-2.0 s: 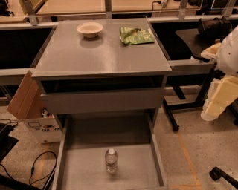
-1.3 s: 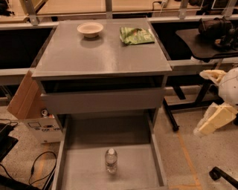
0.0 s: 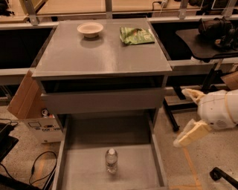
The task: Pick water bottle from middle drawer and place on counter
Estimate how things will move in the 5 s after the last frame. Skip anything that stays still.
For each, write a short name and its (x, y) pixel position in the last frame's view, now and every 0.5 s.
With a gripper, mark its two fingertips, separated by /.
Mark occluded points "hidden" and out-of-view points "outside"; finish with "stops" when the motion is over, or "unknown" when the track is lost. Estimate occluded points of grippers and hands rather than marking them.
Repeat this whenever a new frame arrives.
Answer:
clear plastic water bottle: (111, 161) (111, 161) (111, 161) (111, 161) (111, 161) (111, 161) (111, 161) (111, 161) (110, 161) (108, 160) (103, 151)
white gripper with yellow fingers: (183, 91)/(176, 144) (160, 109)/(153, 156) (149, 119)/(143, 164) (142, 125)/(137, 169) (135, 129)/(131, 169) (129, 133)/(126, 172) (123, 137)/(120, 175) (117, 140)/(115, 177) (108, 144)/(107, 172) (100, 148)/(100, 166) (97, 138)/(94, 154)

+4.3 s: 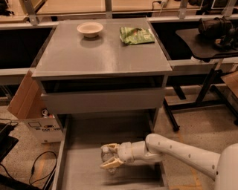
clear plastic water bottle: (109, 160) (105, 155) (100, 142) (85, 112) (71, 81) (69, 62) (71, 56) (70, 42) (72, 30) (79, 37) (82, 39)
white gripper with yellow fingers: (102, 147)/(101, 167) (98, 143)/(96, 159) (94, 129)/(89, 144) (80, 97)/(73, 110) (66, 66)/(56, 77) (66, 47)/(54, 56) (68, 42)/(55, 50) (67, 28)/(54, 34) (70, 17)/(57, 23) (77, 24)/(65, 30) (80, 27)/(69, 33)

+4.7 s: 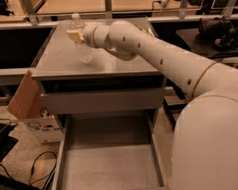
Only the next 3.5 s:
white gripper with yellow fingers: (79, 26)/(67, 32) (81, 27)/(70, 33) (83, 28)/(72, 34) (83, 28)/(69, 37) (84, 27)/(67, 40) (90, 23)/(62, 45) (91, 21)/(62, 42) (104, 10)/(74, 27)

